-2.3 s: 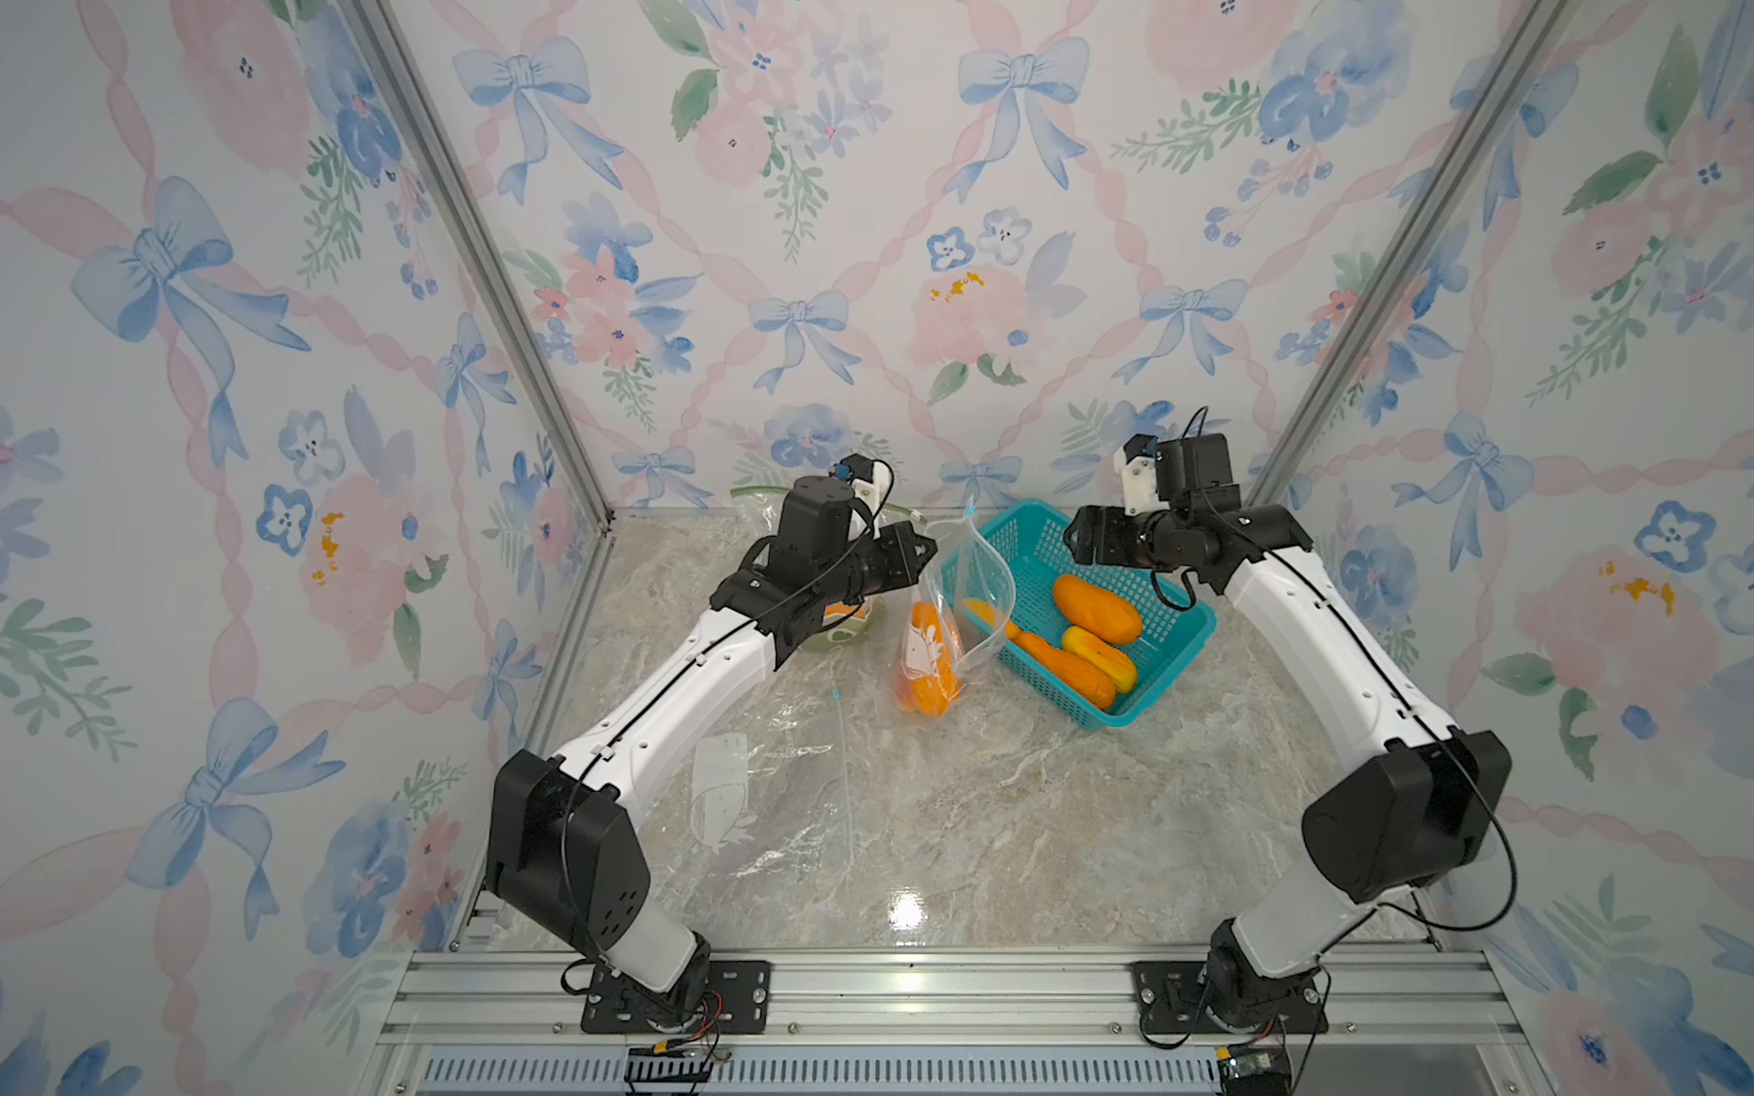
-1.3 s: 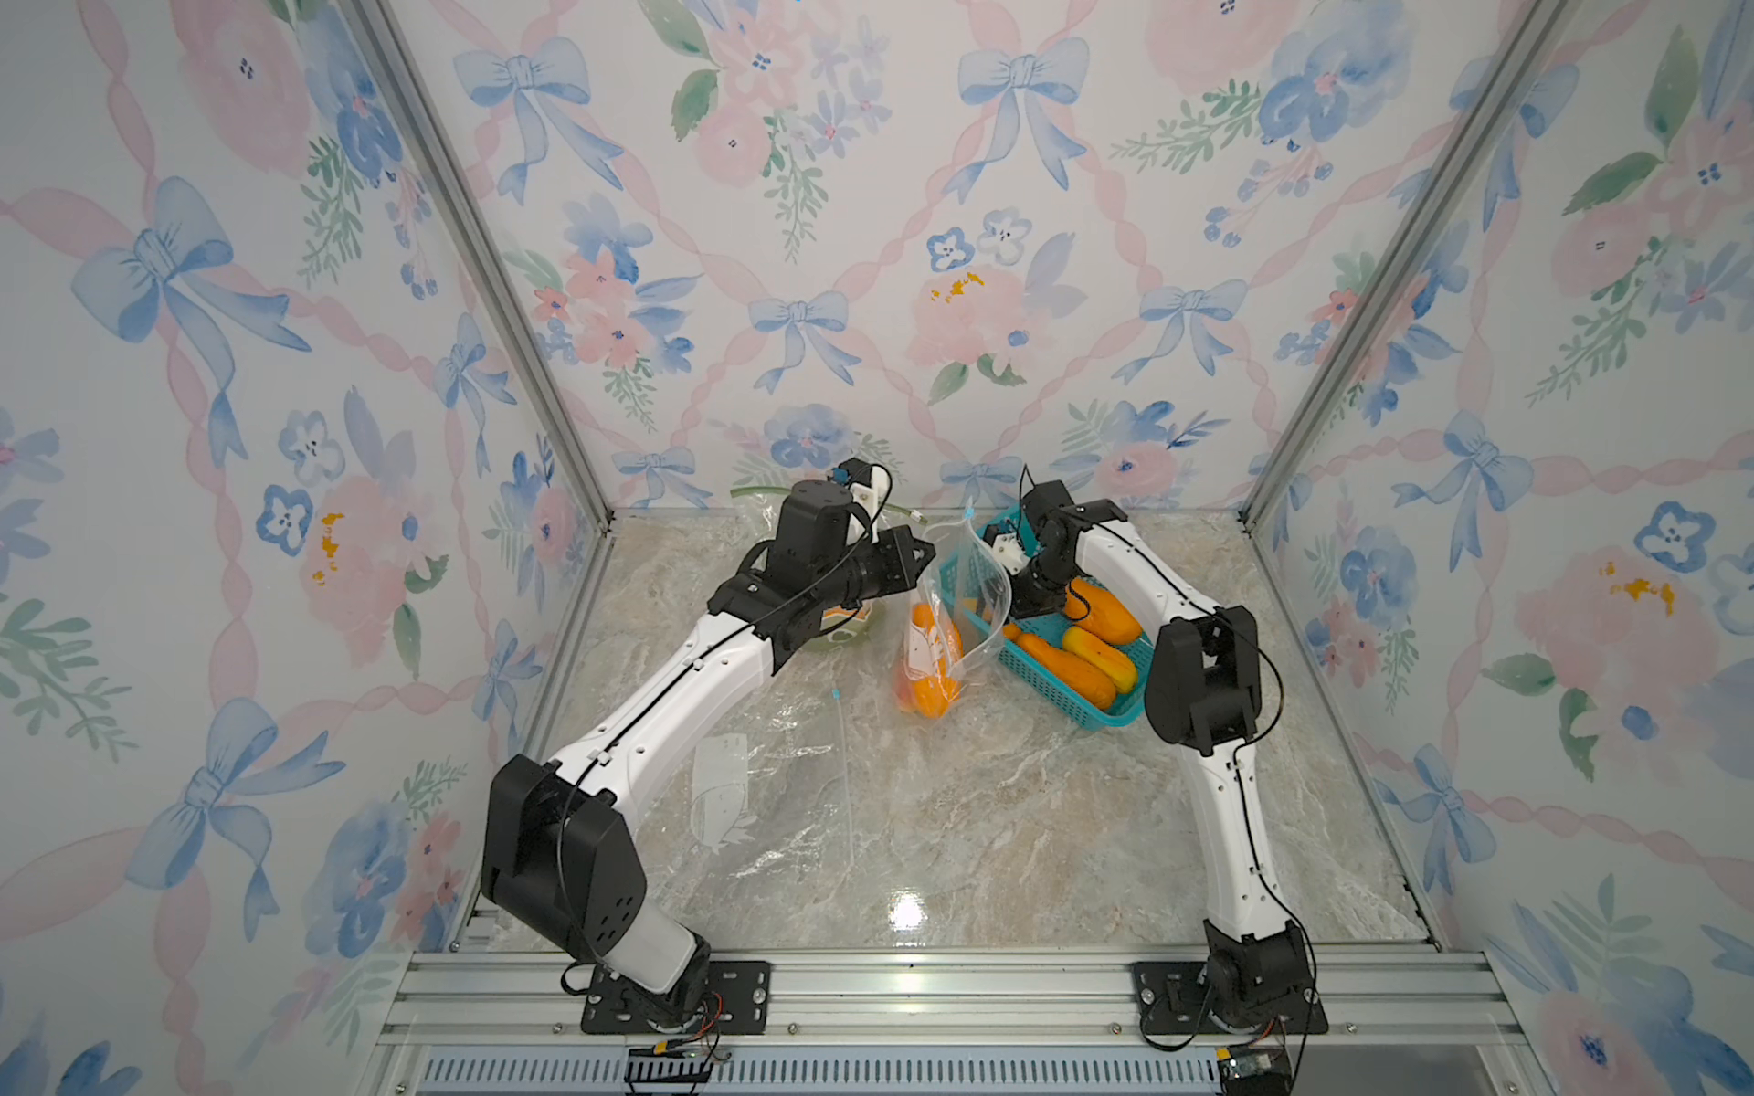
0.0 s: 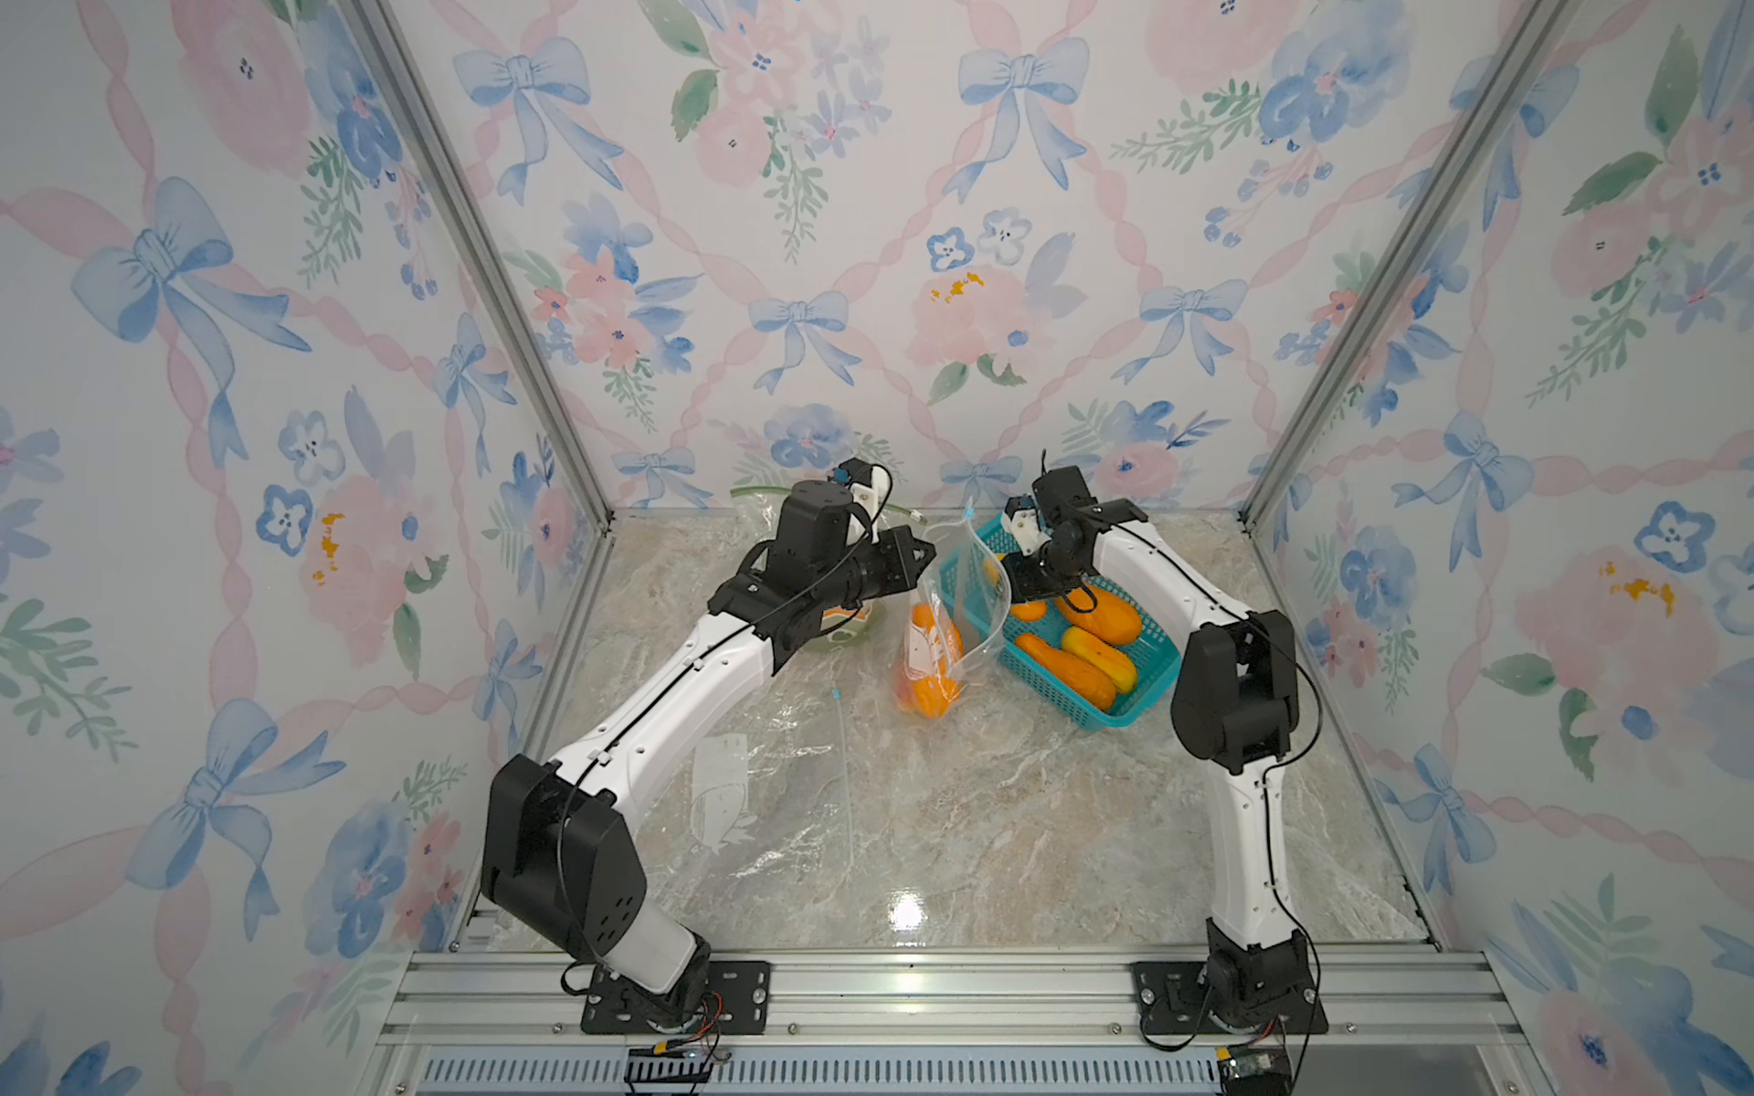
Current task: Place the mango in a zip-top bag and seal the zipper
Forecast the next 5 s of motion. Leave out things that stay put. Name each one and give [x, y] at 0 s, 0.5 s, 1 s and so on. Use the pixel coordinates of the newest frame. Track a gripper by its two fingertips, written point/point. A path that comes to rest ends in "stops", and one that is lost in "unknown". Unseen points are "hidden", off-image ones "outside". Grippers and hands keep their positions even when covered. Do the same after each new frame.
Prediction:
small yellow mango: [1028, 600] [1039, 512] [978, 532] [965, 556] [967, 570] [965, 608] [962, 652] [962, 652] [962, 652] [929, 641] [956, 682]
elongated orange mango: [929, 660] [929, 660] [935, 663] [935, 663] [932, 665] [928, 668] [924, 671] [924, 671] [924, 671] [940, 680] [968, 704]
robot's left gripper: [932, 551]/[933, 551] [935, 552]/[936, 552] [938, 555]/[940, 555] [938, 555]/[939, 554] [942, 552]/[944, 552] [944, 552]/[945, 552] [940, 550]/[941, 549] [941, 550]/[943, 550] [942, 550]/[943, 549] [882, 525]/[912, 517] [778, 514]/[836, 503]
robot's right gripper: [998, 593]/[1024, 588] [1018, 533]/[1047, 531] [957, 547]/[985, 542] [942, 574]/[971, 570] [949, 591]/[979, 588] [941, 593]/[992, 587] [971, 568]/[1026, 565] [995, 575]/[1038, 581] [1001, 602]/[1003, 602] [977, 561]/[979, 560] [988, 565]/[990, 563]

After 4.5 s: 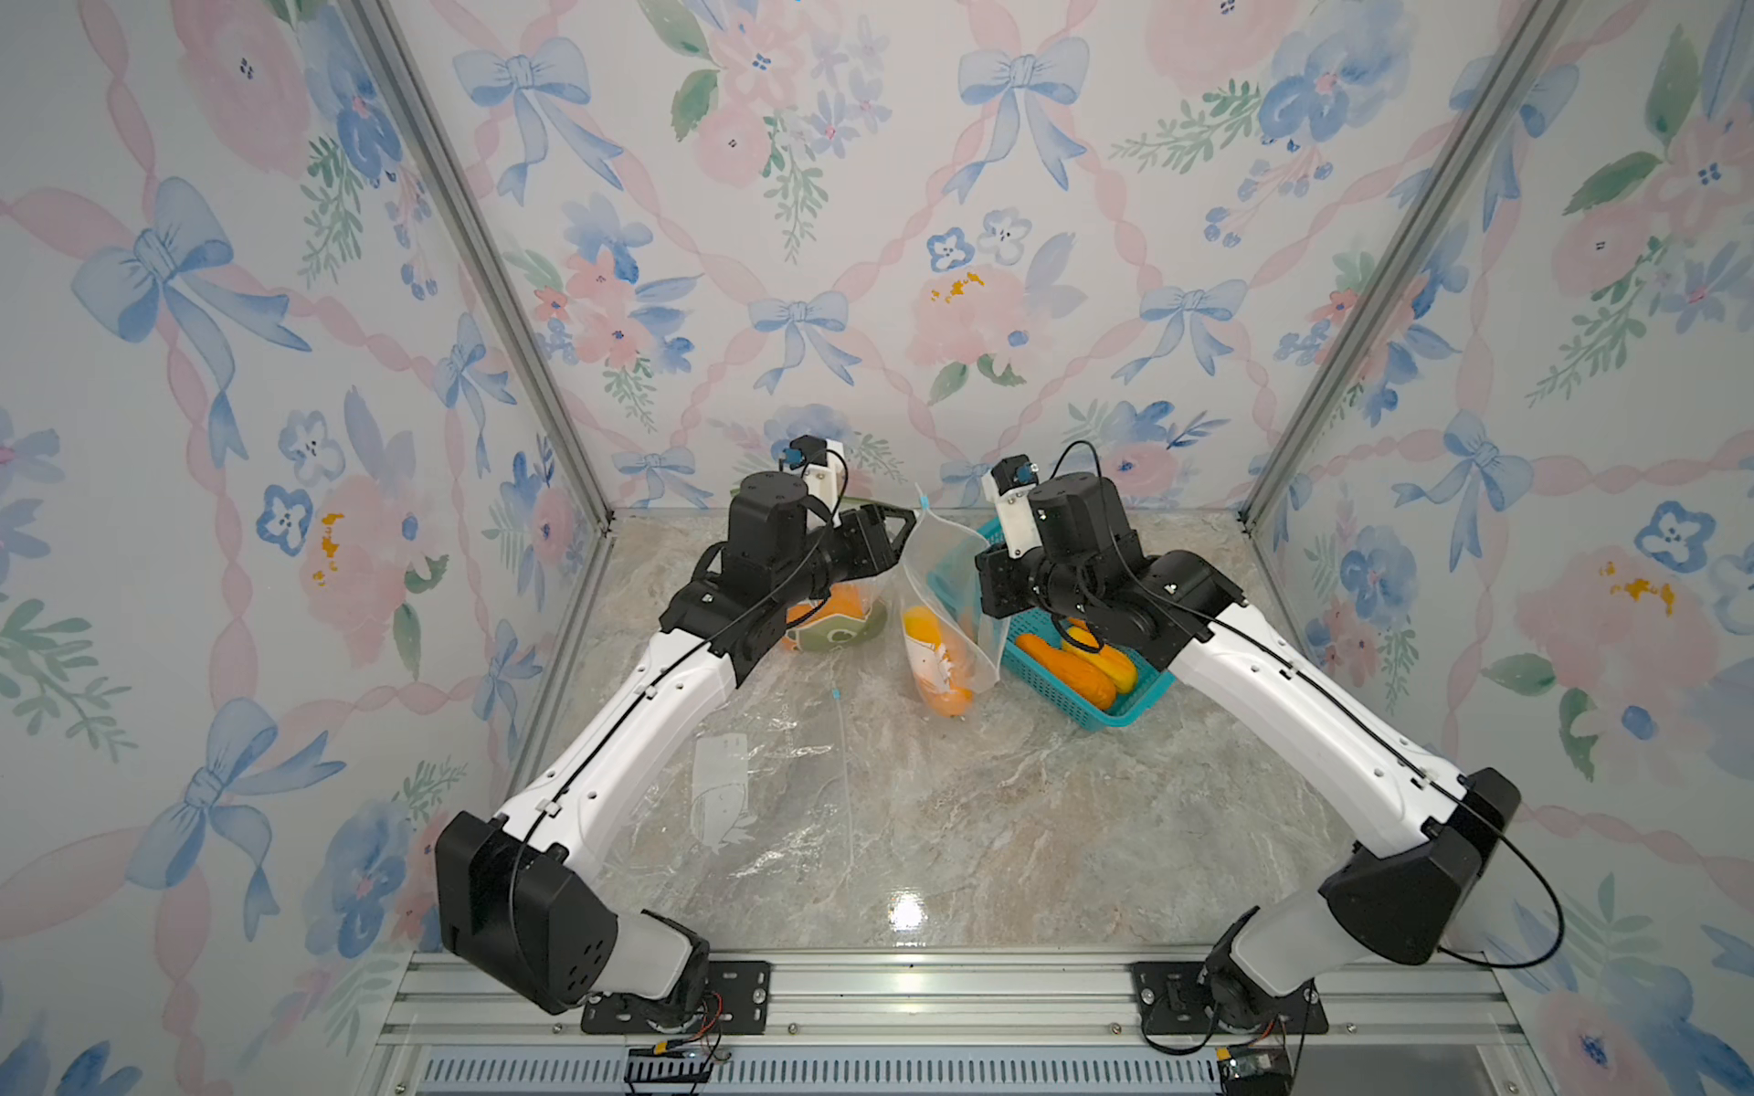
clear zip-top bag: [948, 608] [973, 641] [978, 660] [978, 657] [978, 655] [978, 655] [921, 622] [907, 636] stops
small yellow mango: [929, 641] [956, 682] [959, 699] [956, 696] [956, 696] [954, 696] [910, 669] [907, 688] stops
elongated orange mango: [940, 680] [968, 704] [968, 718] [965, 715] [965, 715] [965, 715] [888, 682] [869, 718] stops
robot's left gripper: [883, 525]/[913, 517] [778, 514]/[836, 502] [843, 602]/[880, 637] [878, 589]/[905, 632] [896, 583]/[904, 598] [904, 593]/[904, 594] [861, 526]/[862, 527] stops
robot's right gripper: [977, 561]/[979, 560] [988, 565]/[990, 563] [991, 599]/[991, 597] [980, 592]/[980, 590] [976, 589]/[976, 588] [975, 589]/[975, 587] [998, 608]/[1000, 599] [1012, 607]/[1013, 606] [958, 554]/[963, 545] [872, 515]/[878, 505] [853, 529]/[859, 519]

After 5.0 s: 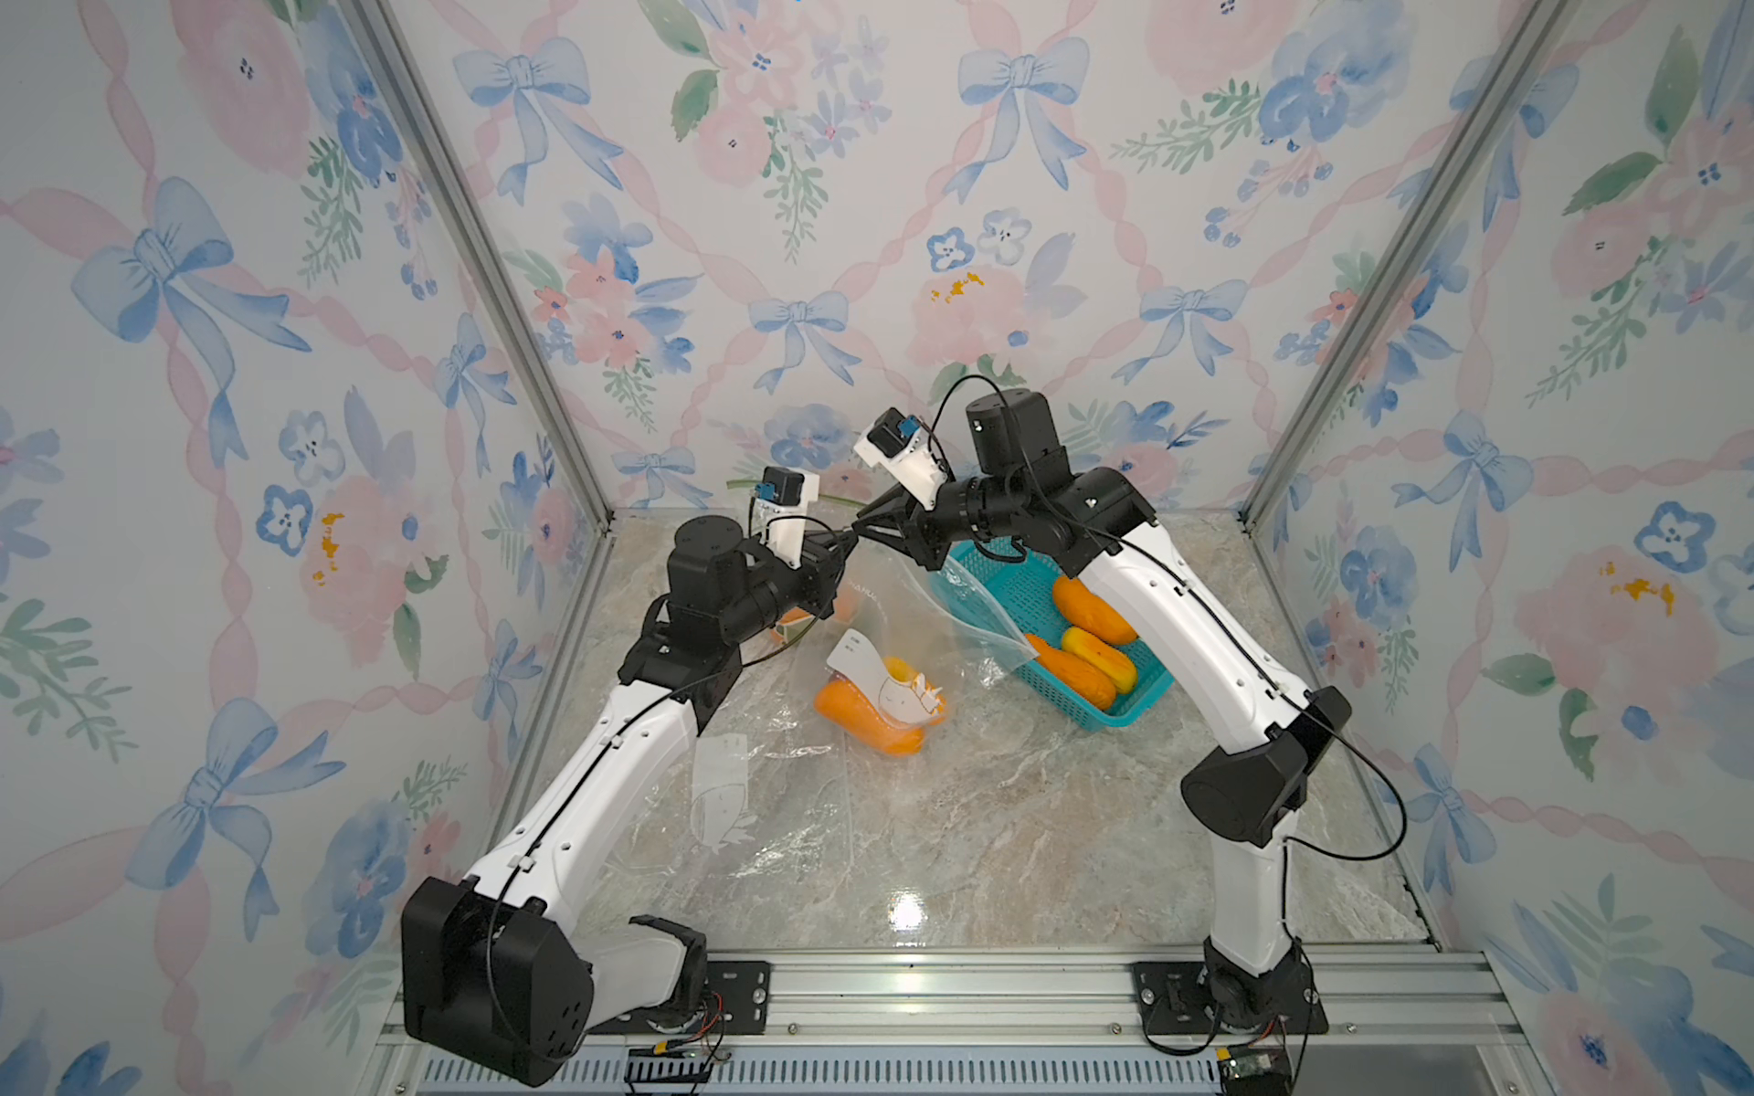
clear zip-top bag: [910, 636] [910, 636] [910, 636] [910, 636] [907, 634] [902, 626] [893, 618] [889, 615] [873, 609] [809, 600] [742, 591]
small yellow mango: [910, 688] [910, 688] [910, 688] [910, 688] [913, 682] [925, 667] [931, 662] [929, 658] [907, 651] [836, 638] [768, 626]
elongated orange mango: [869, 718] [869, 718] [869, 718] [869, 718] [872, 716] [888, 706] [898, 701] [894, 697] [872, 692] [800, 681] [731, 670]
robot's left gripper: [855, 537]/[856, 537] [855, 537]/[856, 537] [855, 537]/[856, 537] [854, 537]/[855, 538] [844, 537]/[845, 537] [824, 531]/[824, 532] [802, 527]/[803, 527] [794, 528]/[795, 529] [783, 526]/[784, 526] [726, 509]/[727, 509] [609, 515]/[610, 514]
robot's right gripper: [853, 529]/[859, 519] [856, 536]/[863, 521] [859, 532]/[862, 527] [863, 534]/[866, 529] [880, 547]/[882, 541] [919, 562]/[921, 557] [980, 572]/[983, 567] [1001, 575]/[1004, 570] [987, 563]/[990, 558] [935, 537]/[938, 533] [809, 526]/[812, 523]

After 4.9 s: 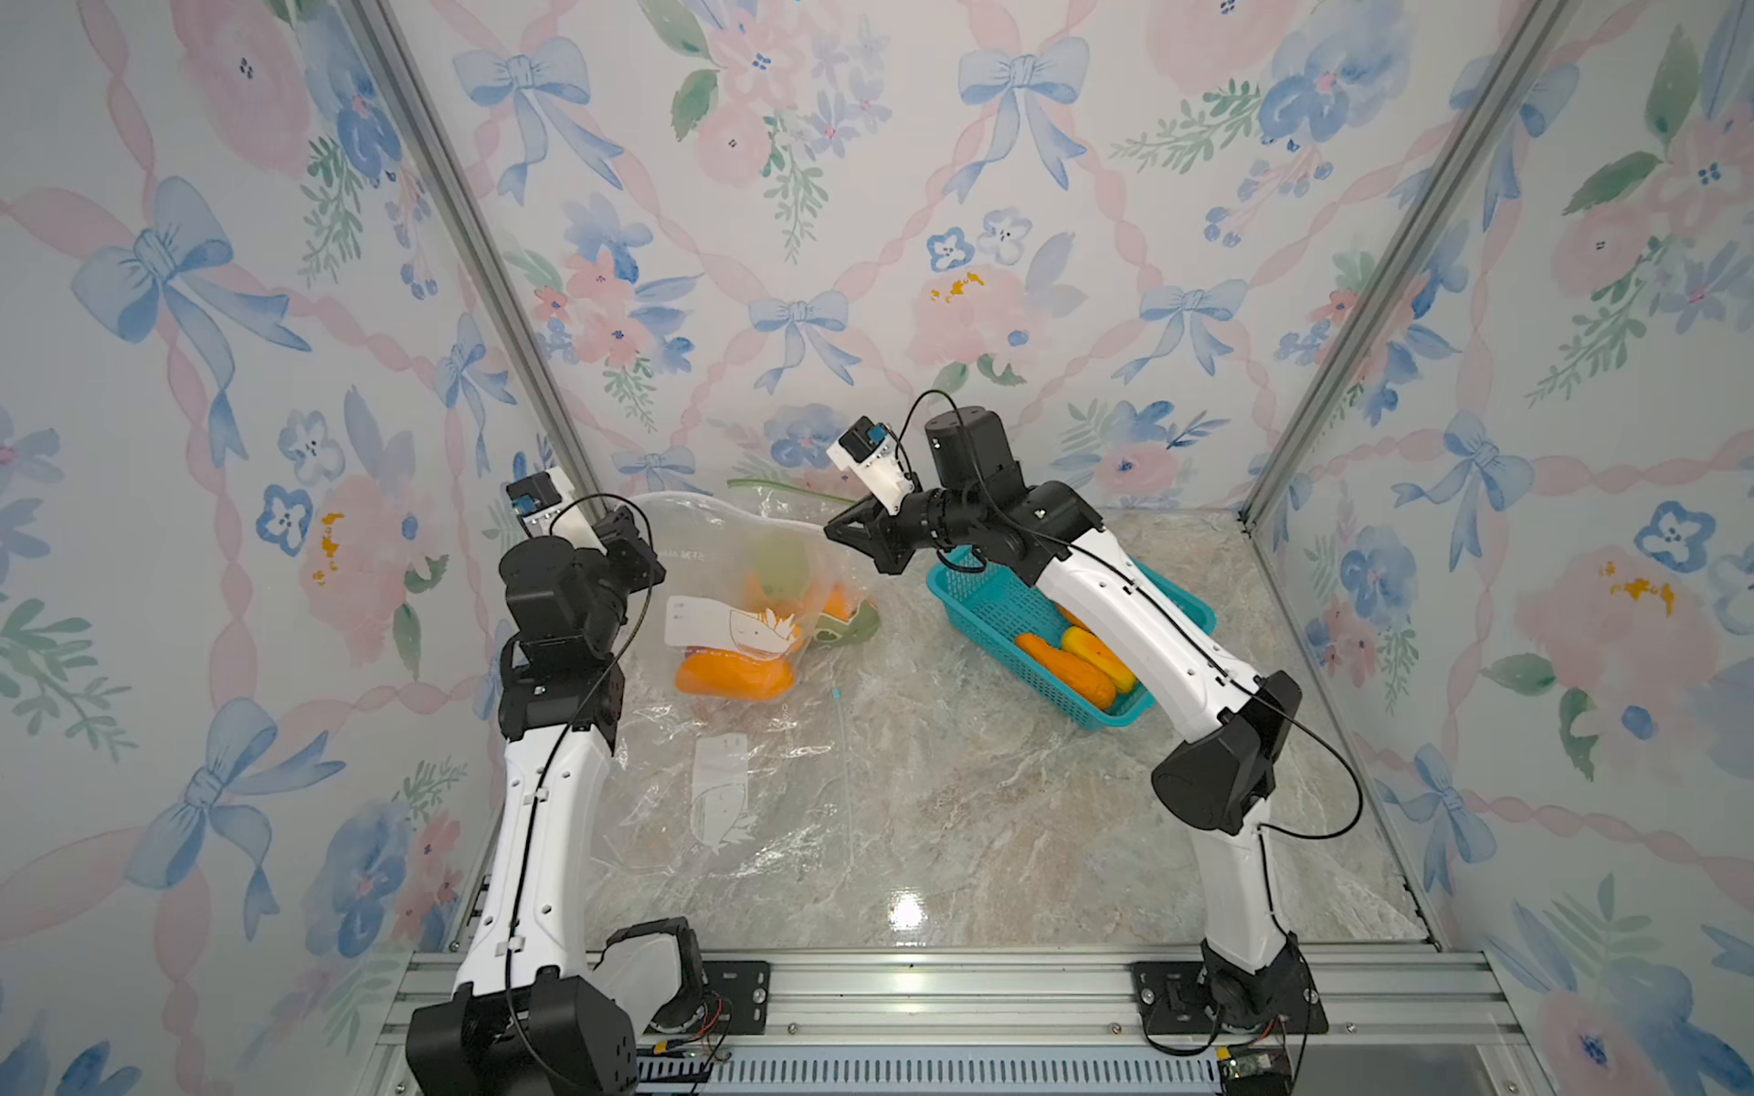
clear zip-top bag: [748, 592] [715, 586] [688, 587] stops
small yellow mango: [770, 627] [757, 618] [731, 617] [715, 619] stops
elongated orange mango: [735, 671] [718, 666] [700, 662] stops
clear zip-top bag: [740, 784] [740, 784] [740, 784] [740, 784] [740, 784] [740, 784] [740, 784] [740, 784] [744, 784] [820, 760] [865, 732]
robot's left gripper: [627, 513]/[628, 513] [582, 521]/[582, 521] [586, 531]/[587, 530] [553, 561]/[615, 528] [572, 641]/[620, 596] [761, 712]/[812, 690] [825, 771]/[864, 767] [835, 774]/[856, 773] [844, 772]/[845, 772] [891, 719]/[892, 719] [923, 697]/[924, 697]
robot's right gripper: [827, 532]/[830, 527] [772, 518]/[775, 515] [742, 544]/[750, 534] [738, 559]/[770, 524] [827, 569]/[880, 548] [943, 589]/[1010, 586] [1011, 582]/[1081, 590] [1009, 577]/[1080, 585] [1009, 577]/[1080, 584] [1004, 599]/[1074, 605] [955, 654]/[1014, 656]

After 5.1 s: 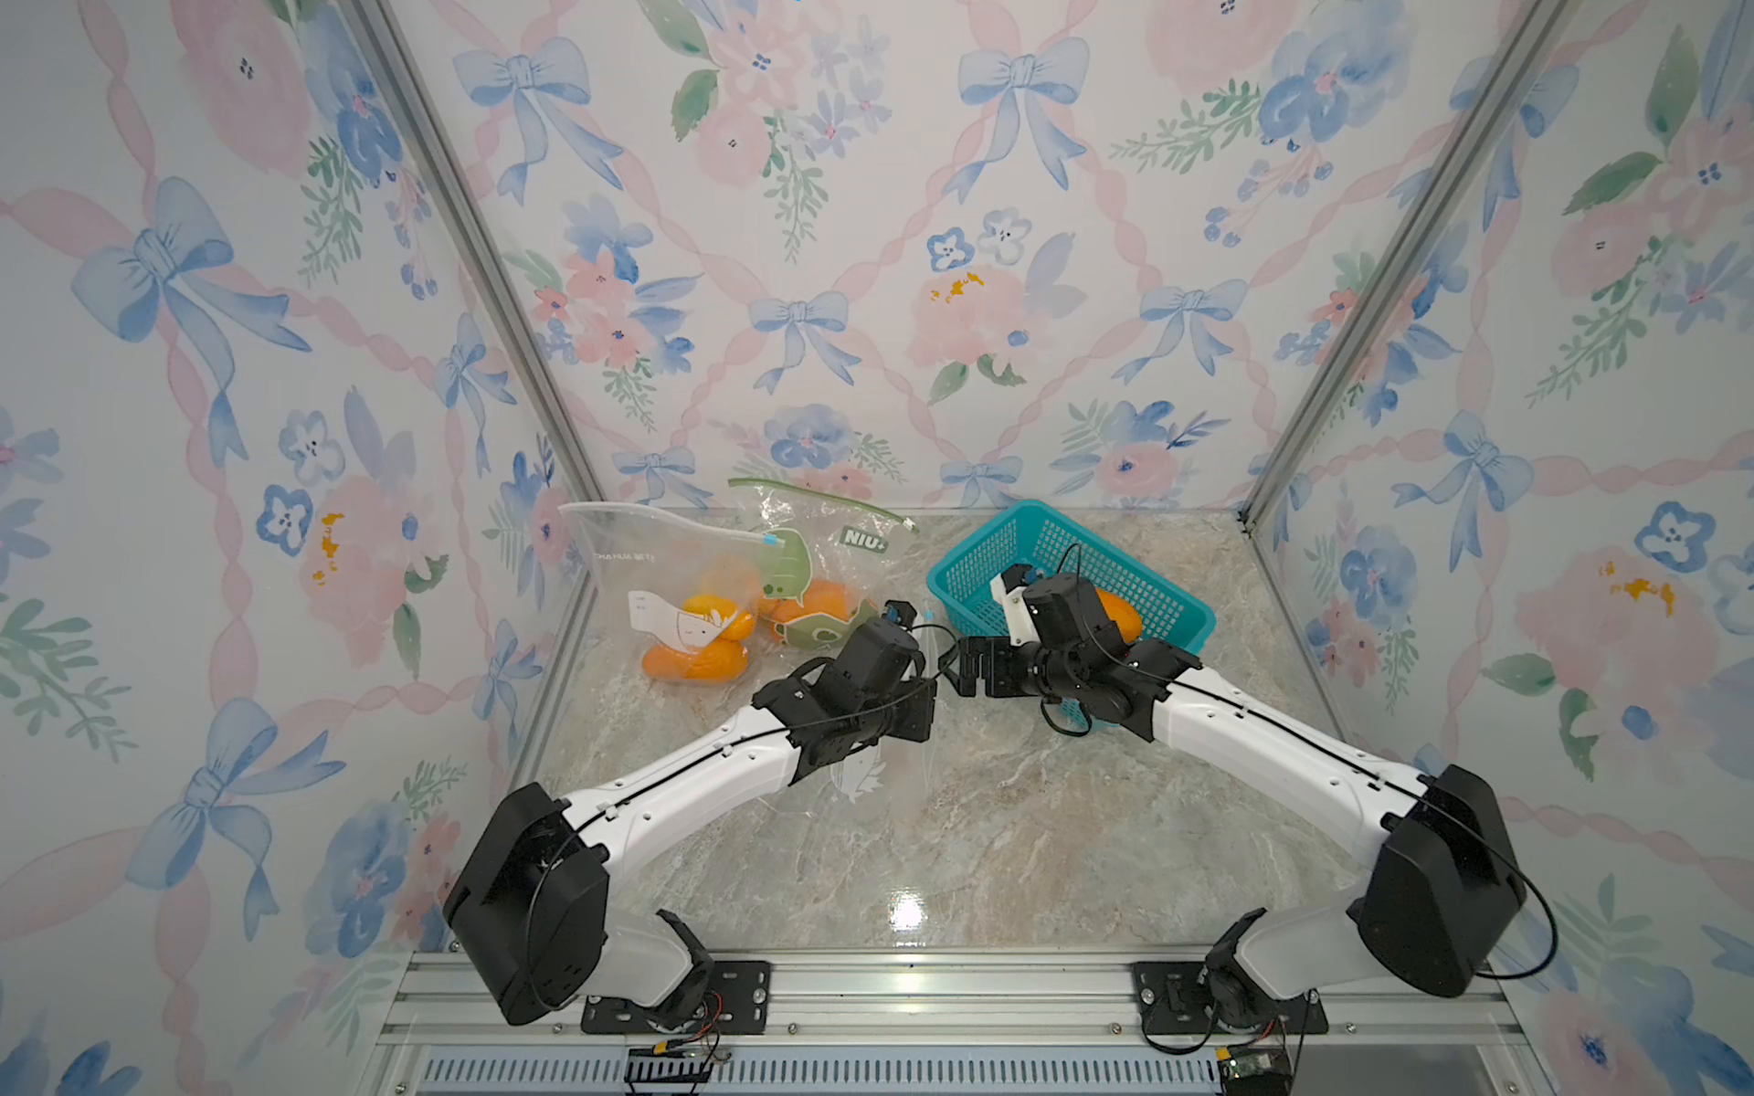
clear zip-top bag: [872, 726] [872, 726] [877, 711] [893, 696] [892, 693] [889, 689] [894, 683] [899, 677] [893, 674] [891, 674] [905, 662]
robot's left gripper: [924, 698]/[925, 698] [923, 693]/[924, 693] [921, 670]/[922, 670] [882, 636]/[883, 636] [888, 634]/[889, 634] [883, 628]/[884, 628] [880, 637]/[915, 637] [878, 635]/[936, 634] [905, 630]/[906, 630] [915, 614]/[916, 614] [913, 607]/[914, 607]
robot's right gripper: [940, 664]/[999, 663] [928, 688]/[988, 686] [916, 705]/[974, 704] [970, 692]/[1017, 698] [927, 667]/[985, 668] [960, 646]/[983, 646] [958, 630]/[966, 630] [952, 632]/[960, 631] [951, 632]/[963, 631] [920, 645]/[972, 640] [974, 635]/[1021, 632]

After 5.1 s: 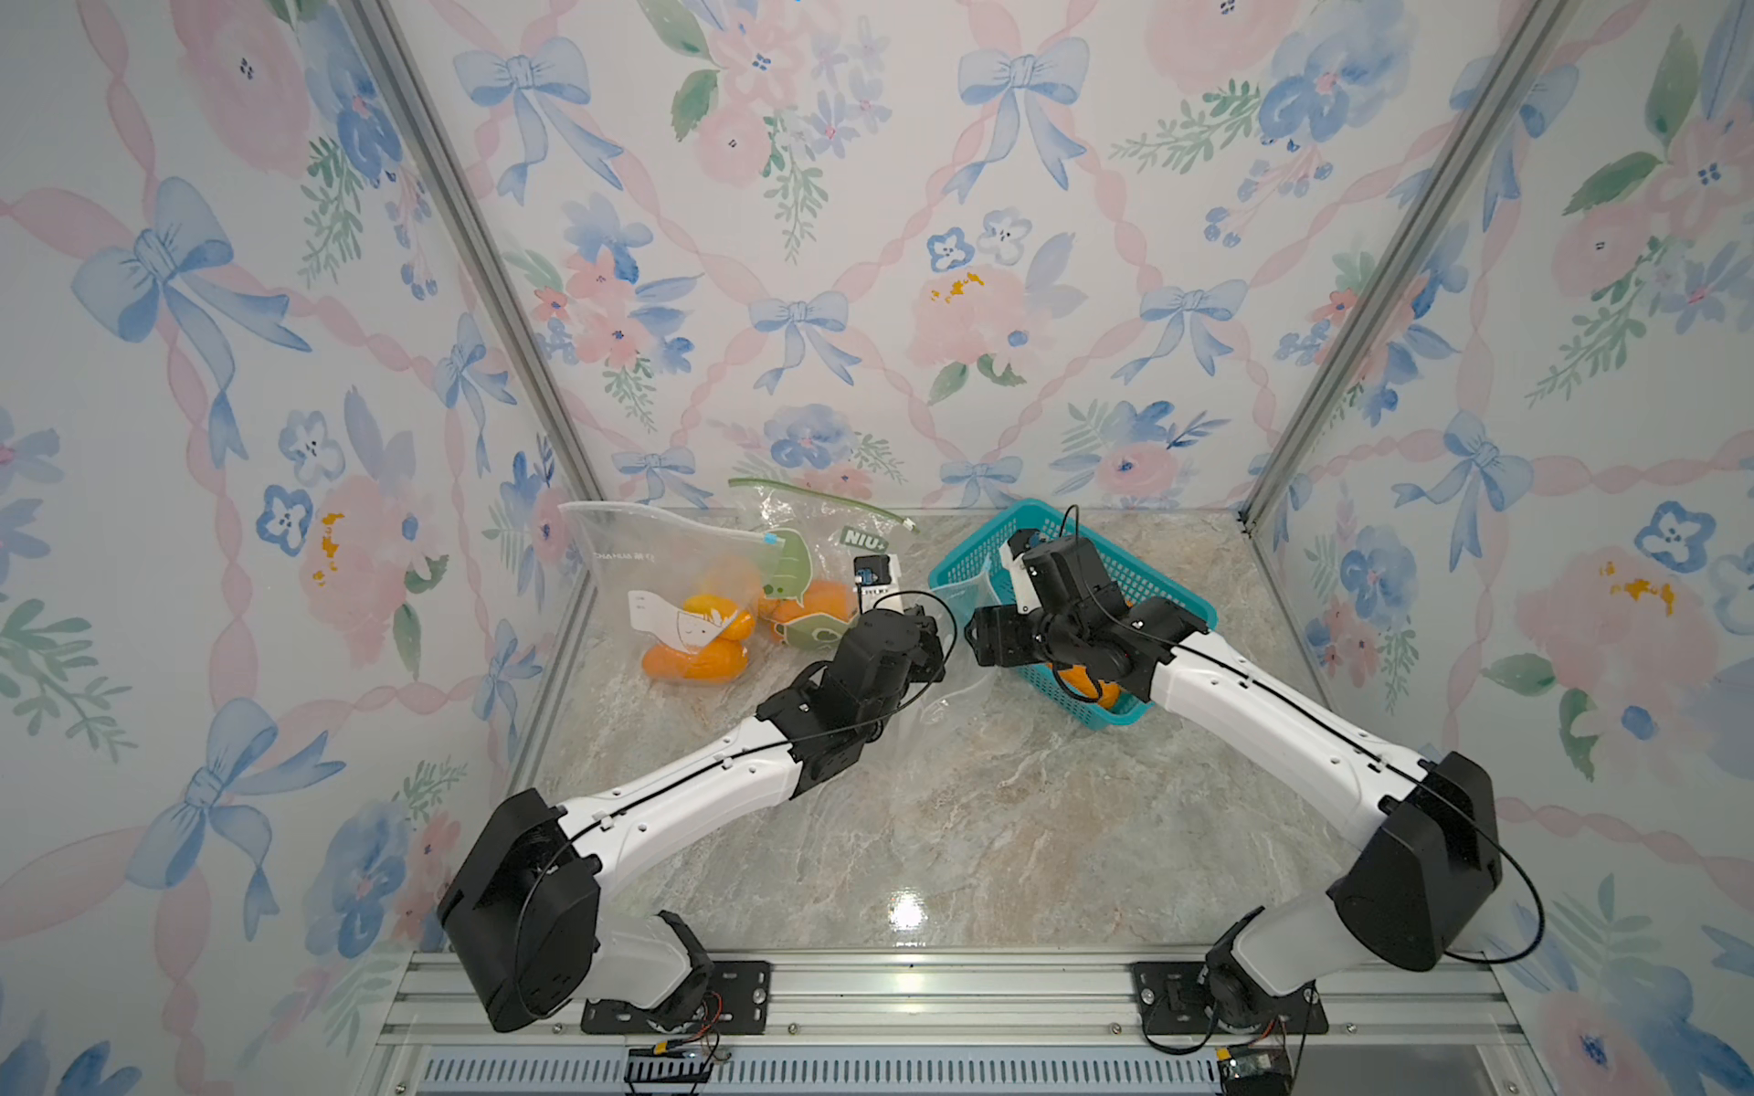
clear zip-top bag: [910, 658] [918, 644] [921, 638] [921, 638] [921, 638] [926, 640] stops
large orange mango: hidden [1096, 608] [1096, 608] [1096, 609] [1098, 616] [1093, 615] [1083, 575] [1044, 518] [987, 501] [969, 521] [951, 540]
robot's left gripper: [921, 611]/[922, 611] [922, 601]/[923, 601] [927, 602]/[928, 602] [928, 602]/[930, 602] [928, 602]/[930, 602] [931, 606]/[932, 606] [937, 612]/[938, 612] [945, 605]/[946, 605] [943, 587]/[944, 587] [937, 569]/[938, 568] [923, 557]/[924, 557]
robot's right gripper: [967, 632]/[1019, 626] [1003, 576]/[1061, 572] [1065, 599]/[1117, 592] [1069, 604]/[1115, 591] [1065, 617]/[1110, 599] [1062, 620]/[1101, 601] [1051, 593]/[1091, 571] [1018, 514]/[1074, 498] [950, 517]/[1003, 499] [923, 530]/[971, 512] [920, 546]/[961, 529]

